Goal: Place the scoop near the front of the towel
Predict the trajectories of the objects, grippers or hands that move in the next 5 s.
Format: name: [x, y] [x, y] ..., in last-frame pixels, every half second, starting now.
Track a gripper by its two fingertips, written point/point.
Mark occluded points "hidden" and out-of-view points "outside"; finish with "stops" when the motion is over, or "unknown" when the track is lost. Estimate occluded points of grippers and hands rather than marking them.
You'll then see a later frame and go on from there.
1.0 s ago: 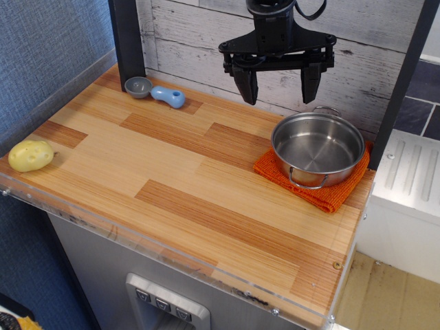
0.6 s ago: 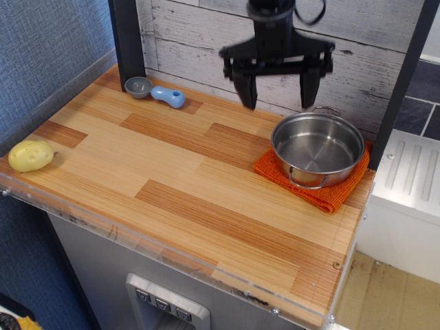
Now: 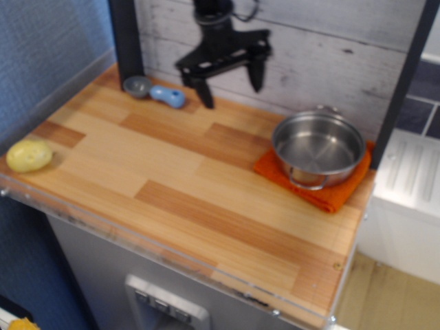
gray scoop with blue handle: [155, 92] [155, 92] [155, 92] [156, 93] [164, 93] [167, 90] [166, 74] [207, 112] [249, 151] [260, 181] [260, 197]
black robot gripper: [210, 108]/[258, 92] [177, 99]/[216, 81] [161, 105]/[196, 88] [160, 108]/[183, 97] [171, 110]/[189, 102] [175, 106]/[193, 97] [174, 92]/[192, 81] [217, 135]/[238, 123] [260, 178]/[283, 165] [271, 210]/[294, 195] [272, 228]/[295, 212]

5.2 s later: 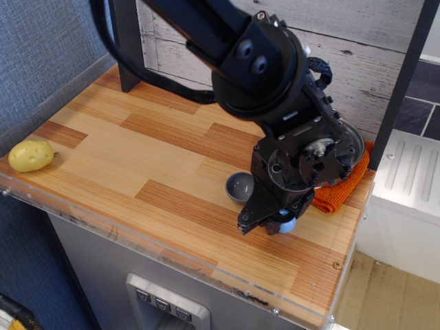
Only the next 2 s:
black robot gripper: [272, 234]/[295, 219] [270, 235]/[309, 208] [258, 237]/[302, 210] [260, 193]/[307, 165] [249, 162]/[302, 134]

